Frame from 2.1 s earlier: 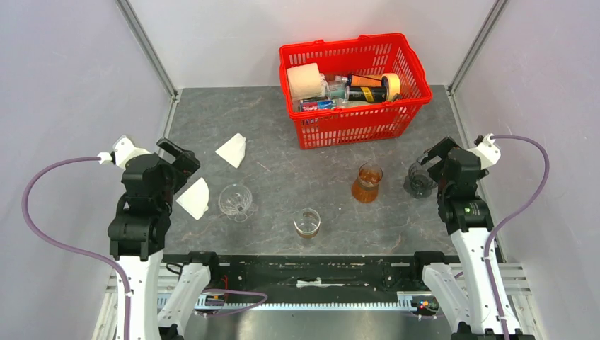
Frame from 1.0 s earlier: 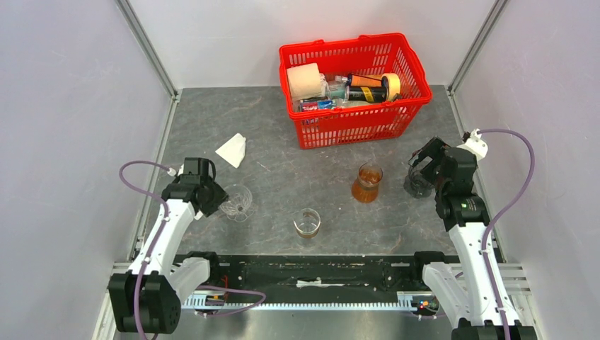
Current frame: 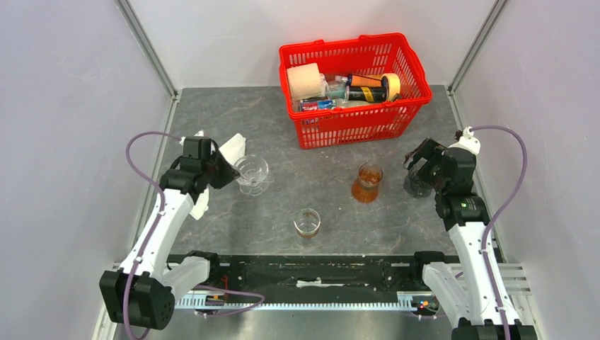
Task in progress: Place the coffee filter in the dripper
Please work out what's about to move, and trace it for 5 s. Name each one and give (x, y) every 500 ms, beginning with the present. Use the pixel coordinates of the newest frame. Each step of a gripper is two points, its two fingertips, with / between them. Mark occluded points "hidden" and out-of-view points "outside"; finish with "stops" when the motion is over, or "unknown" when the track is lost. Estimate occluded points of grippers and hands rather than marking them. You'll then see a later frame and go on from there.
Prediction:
clear glass dripper: (252, 175) (289, 191) (305, 204) (306, 211) stops
robot's left gripper: (238, 175)/(238, 175) (286, 181)/(286, 181) (294, 201)/(294, 201) (295, 203)/(295, 203) (293, 203)/(295, 203) (283, 201)/(302, 204) (246, 169)/(272, 165) (233, 141)/(256, 135) (232, 150)/(250, 146) (235, 152)/(248, 149) (244, 151)/(244, 151)

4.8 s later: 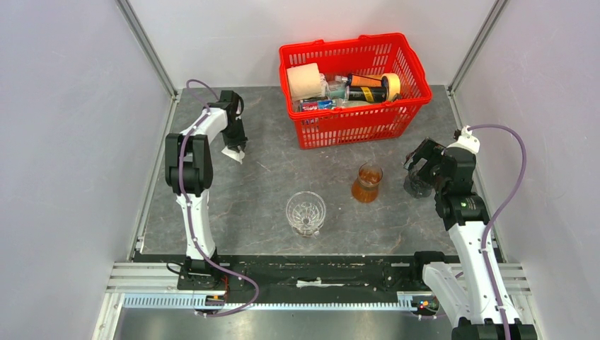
white paper coffee filter: (234, 150) (240, 150) (270, 136) (320, 166) (330, 165) (332, 168) (333, 171) (331, 171) (331, 174) (332, 178) (331, 180)
robot's left gripper: (240, 151)/(243, 150) (248, 151)/(248, 151) (278, 138)/(278, 138) (325, 168)/(325, 168) (336, 166)/(336, 166) (331, 162)/(338, 166) (304, 150)/(320, 167) (320, 172)/(320, 172) (317, 174)/(317, 174) (318, 181)/(318, 181) (318, 181)/(318, 181)
robot's right gripper: (410, 156)/(435, 168) (410, 155)/(434, 168) (380, 157)/(399, 159) (343, 169)/(354, 162) (332, 156)/(343, 152) (338, 153)/(338, 153) (336, 164)/(336, 164) (329, 170)/(335, 164) (353, 175)/(374, 159) (351, 179)/(374, 166) (349, 188)/(369, 172)

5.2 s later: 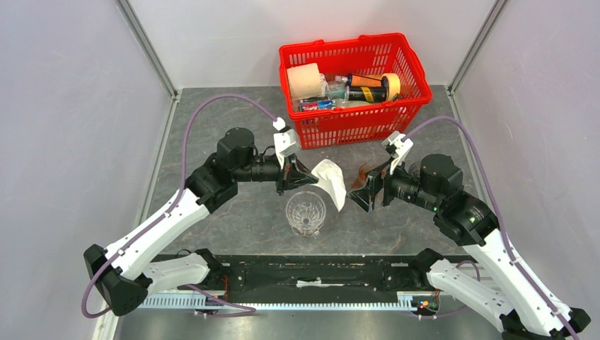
white paper coffee filter: (330, 181) (329, 185) (331, 182) (335, 178) (335, 181) (335, 183) (335, 183) (335, 184) (335, 192) (328, 198) (324, 195)
robot's left gripper: (318, 179)/(318, 179) (320, 178)/(320, 178) (319, 178)/(319, 178) (320, 182)/(320, 182) (321, 184)/(321, 184) (321, 186)/(321, 186) (321, 189)/(321, 189) (321, 190)/(321, 190) (321, 193)/(321, 193) (321, 193)/(321, 193) (325, 187)/(325, 187)
robot's right gripper: (346, 192)/(364, 174) (336, 191)/(352, 173) (353, 181)/(375, 168) (355, 171)/(378, 156) (347, 170)/(367, 153) (349, 165)/(371, 150) (350, 165)/(373, 150) (350, 167)/(373, 152) (352, 181)/(374, 164) (343, 200)/(355, 179) (325, 187)/(332, 174)

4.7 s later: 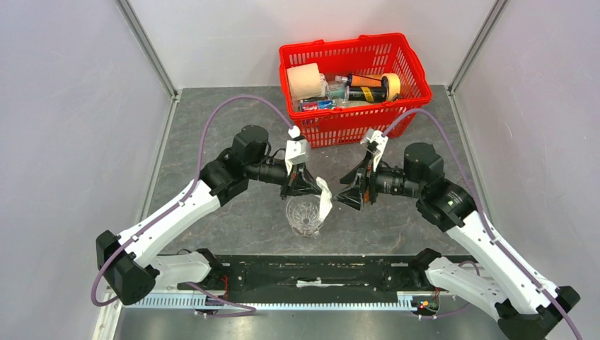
white paper coffee filter: (323, 198) (324, 192) (337, 174) (337, 175) (337, 178) (334, 172) (336, 178) stops
robot's left gripper: (323, 192)/(323, 192) (325, 181)/(325, 181) (323, 176)/(323, 176) (323, 179)/(323, 179) (323, 180)/(323, 180) (323, 180)/(323, 180) (324, 182)/(324, 182) stops
robot's right gripper: (332, 196)/(339, 180) (326, 190)/(334, 177) (350, 195)/(364, 178) (362, 188)/(382, 175) (354, 187)/(374, 175) (350, 182)/(368, 169) (339, 177)/(356, 166) (340, 181)/(357, 170) (365, 192)/(386, 181) (357, 198)/(375, 185) (352, 194)/(370, 181)

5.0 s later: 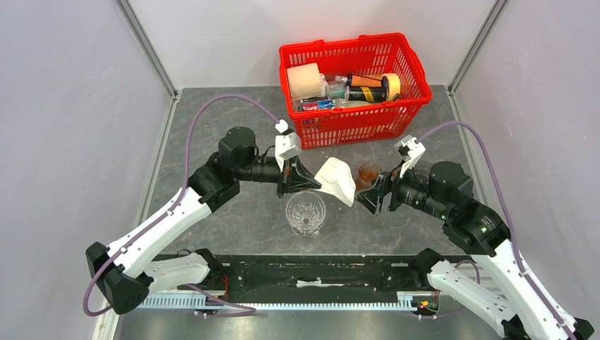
robot's left gripper: (321, 185)/(321, 185) (323, 187)/(323, 187) (323, 190)/(323, 190) (322, 192)/(322, 192) (322, 193)/(322, 193) (322, 190)/(322, 190) (326, 183)/(325, 197) (329, 183)/(328, 198) (329, 192)/(329, 192) (327, 196)/(327, 196) (327, 188)/(327, 188)
robot's right gripper: (352, 194)/(370, 181) (344, 190)/(360, 178) (345, 189)/(359, 175) (343, 192)/(347, 187) (339, 193)/(341, 190) (342, 191)/(342, 191) (339, 189)/(339, 189) (340, 193)/(340, 193) (342, 189)/(342, 189) (337, 183)/(337, 183) (352, 203)/(364, 180)

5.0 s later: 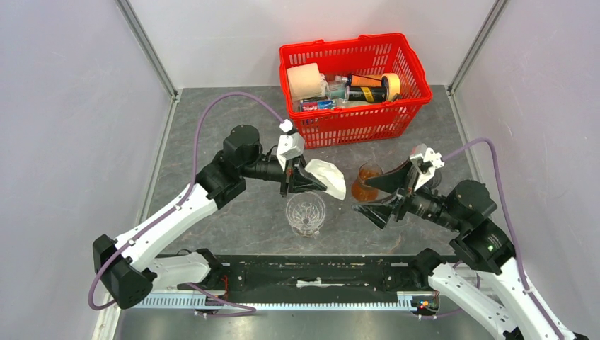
white paper coffee filter: (325, 178) (327, 174) (327, 174) (327, 173) (327, 172) (324, 185) (322, 197) (321, 206) stops
robot's left gripper: (327, 187)/(327, 187) (328, 186)/(328, 186) (328, 185)/(328, 185) (328, 184)/(328, 184) (329, 183)/(329, 183) (330, 184)/(330, 184) (315, 211)/(315, 211) (319, 210)/(319, 210) stops
robot's right gripper: (352, 202)/(363, 180) (335, 196)/(343, 177) (338, 199)/(345, 178) (340, 202)/(347, 182) (338, 200)/(345, 181) (336, 190)/(344, 172) (352, 204)/(365, 182) (338, 205)/(346, 182) (338, 206)/(344, 180) (337, 202)/(342, 175) (334, 195)/(341, 170)

